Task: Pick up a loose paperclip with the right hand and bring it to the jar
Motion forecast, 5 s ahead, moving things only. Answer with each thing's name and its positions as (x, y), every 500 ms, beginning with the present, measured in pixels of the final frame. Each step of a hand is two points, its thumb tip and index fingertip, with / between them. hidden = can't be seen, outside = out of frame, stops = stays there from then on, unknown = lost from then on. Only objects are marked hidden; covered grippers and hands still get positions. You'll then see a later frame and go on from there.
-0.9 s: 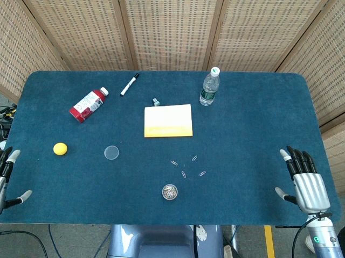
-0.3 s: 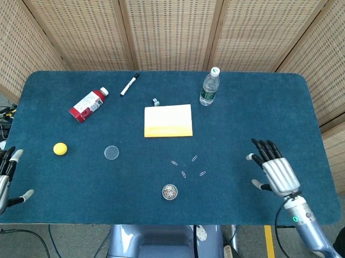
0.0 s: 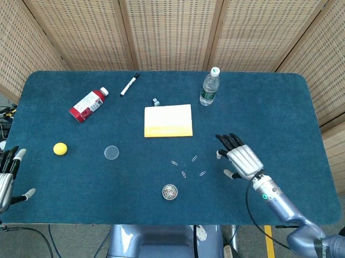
right robot hand: (225, 171)/(218, 157) (206, 173)/(203, 166) (204, 174)/(202, 169) (202, 176)/(200, 172) (201, 176)/(199, 173) (201, 175)/(200, 173) (201, 175)/(199, 173) (195, 176)/(194, 175) (184, 182)/(183, 181) (168, 192)/(166, 190) (167, 192)/(164, 191)

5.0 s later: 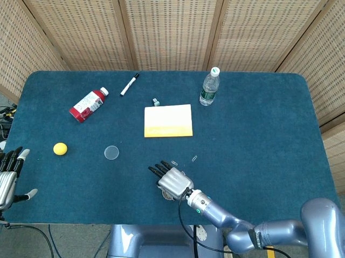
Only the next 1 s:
right robot hand: (167, 192)/(164, 191) (168, 193)/(164, 191) (175, 191)/(167, 183)

